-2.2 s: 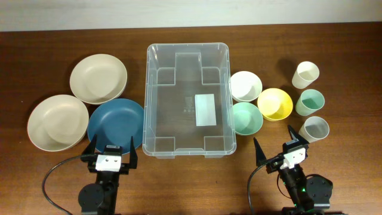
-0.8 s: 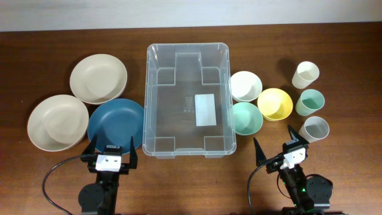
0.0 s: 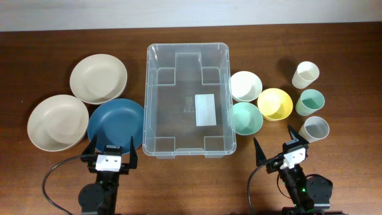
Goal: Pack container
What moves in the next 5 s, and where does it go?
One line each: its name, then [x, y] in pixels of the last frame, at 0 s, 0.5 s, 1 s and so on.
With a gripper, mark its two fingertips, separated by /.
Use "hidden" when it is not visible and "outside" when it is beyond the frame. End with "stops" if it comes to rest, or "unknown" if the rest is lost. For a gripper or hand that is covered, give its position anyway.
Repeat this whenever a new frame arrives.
robot's left gripper: [98, 135]/[132, 137] [98, 135]/[132, 137] [98, 135]/[132, 137] [98, 135]/[132, 137] [98, 135]/[132, 137] [96, 132]/[131, 135] [65, 119]/[108, 117] [87, 77]/[127, 86] [91, 129]/[114, 108] [65, 149]/[76, 120] [54, 159]/[59, 133]
robot's right gripper: [255, 138]/[286, 127] [255, 138]/[286, 127] [246, 145]/[271, 131] [261, 134]/[290, 129] [267, 131]/[296, 130] stops

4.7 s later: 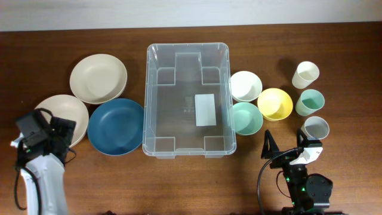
cream plate: [58, 122] [58, 122] [58, 122] [53, 125] [30, 102] [98, 71] [160, 55] [175, 61] [190, 68] [196, 72] [196, 85]
robot's left gripper: [58, 156]/[66, 127] [54, 157]/[59, 131] [51, 157]/[53, 146] [49, 155]/[49, 155] [33, 145]/[33, 145] [55, 68]/[55, 68] [145, 56]/[145, 56] [162, 61]/[162, 61] [165, 66]/[165, 66] [172, 67]/[172, 67] [168, 69]/[174, 69]

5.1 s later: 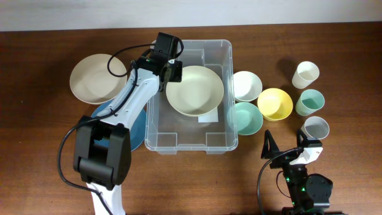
robot's left gripper: [167, 69]/[174, 70] [170, 75]/[170, 75] [191, 83]/[191, 83] [192, 75]/[192, 75] [190, 76]/[190, 76] [187, 69]/[187, 69] [185, 66]/[185, 66] [181, 69]/[181, 69] [151, 47]/[151, 47] [57, 70]/[75, 57] [75, 93]/[90, 80]

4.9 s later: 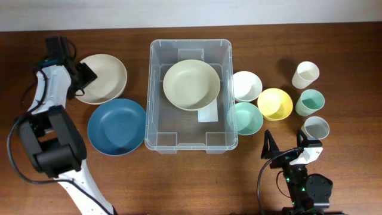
cream plate: [98, 79] [94, 81] [94, 81] [94, 81] [94, 81] [95, 80] [94, 75] [90, 58] [124, 37] [170, 46] [187, 65]
robot's left gripper: [75, 91]/[91, 78] [75, 91]/[90, 77] [64, 85]/[79, 71] [61, 93]/[76, 79] [69, 98]/[79, 90] [72, 96]/[76, 92] [74, 93]/[74, 92] [66, 75]/[66, 75] [91, 36]/[92, 36] [147, 52]/[148, 52] [160, 69]/[161, 68]

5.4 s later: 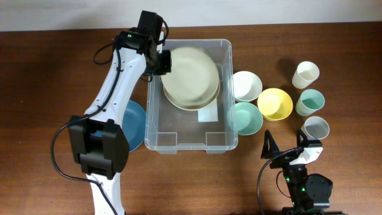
cream plate: [190, 75] [190, 83] stops
blue plate: [117, 127] [117, 127] [117, 127] [117, 127] [117, 127] [117, 127] [117, 127] [117, 124] [116, 121] [112, 106] [110, 99]
robot's left gripper: [160, 68]/[165, 68] [161, 60]/[169, 60] [186, 80]/[186, 80] [189, 92]/[189, 92] [125, 69]/[125, 69] [108, 97]/[108, 97] [119, 112]/[119, 112] [116, 113]/[116, 113] [116, 110]/[116, 110] [104, 81]/[104, 81] [98, 80]/[100, 80]

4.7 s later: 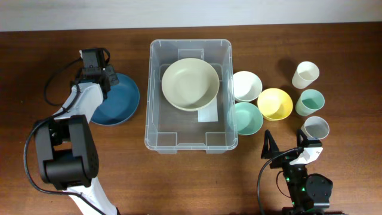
blue plate: [110, 99] [110, 99] [110, 98] [110, 97] [111, 87] [127, 54] [183, 64] [187, 74] [190, 83] stops
robot's left gripper: [102, 75]/[102, 75] [73, 77]/[87, 71] [51, 106]/[72, 92] [82, 114]/[93, 107] [87, 105]/[87, 105] [108, 56]/[109, 56] [154, 64]/[155, 64] [159, 72]/[159, 72] [158, 71]/[165, 71] [127, 52]/[135, 51] [65, 71]/[96, 60]

